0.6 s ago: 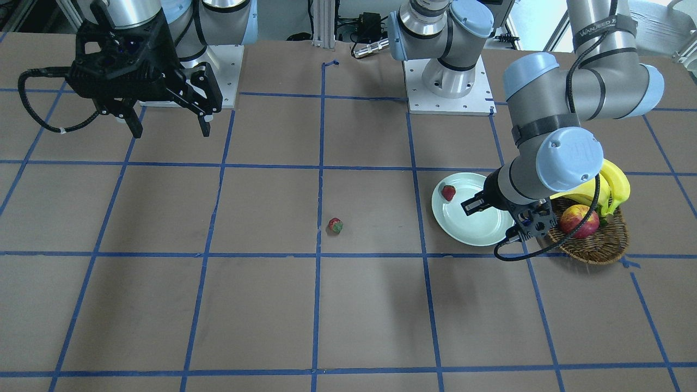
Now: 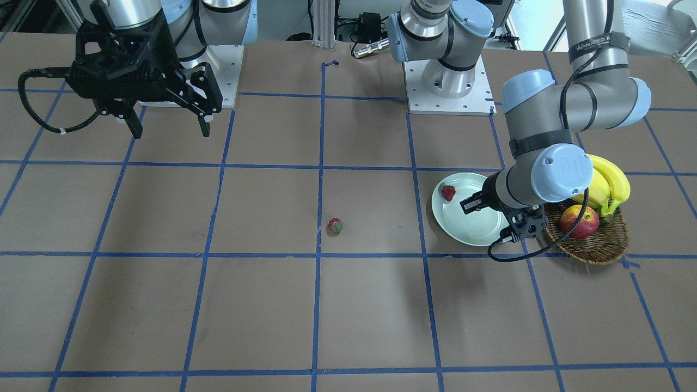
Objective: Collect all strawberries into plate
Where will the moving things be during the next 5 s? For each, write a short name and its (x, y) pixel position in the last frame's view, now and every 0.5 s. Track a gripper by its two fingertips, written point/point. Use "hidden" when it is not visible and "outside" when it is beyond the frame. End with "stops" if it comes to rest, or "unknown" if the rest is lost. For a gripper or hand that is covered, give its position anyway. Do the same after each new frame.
red strawberry with green top: (335, 226) (335, 226) (335, 226) (335, 226) (340, 227) (353, 229) (365, 231) (393, 229) (457, 220) (476, 219) (471, 222)
robot's left gripper: (481, 198)/(469, 204) (482, 193)/(452, 206) (427, 202)/(390, 214) (381, 205)/(345, 220) (358, 214)/(325, 230) (349, 219)/(324, 233) (342, 224)/(331, 230) (384, 230)/(372, 233) (460, 219)/(446, 219) (494, 213)/(480, 212) (513, 209)/(475, 207)

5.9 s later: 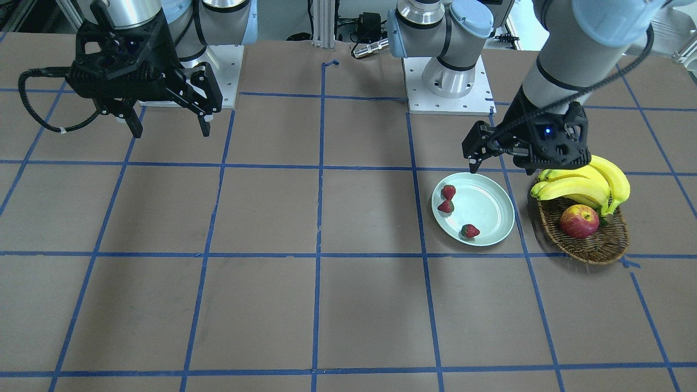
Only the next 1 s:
robot's left gripper: (527, 172)/(475, 171) (507, 131)/(453, 130) (502, 123)/(449, 121)

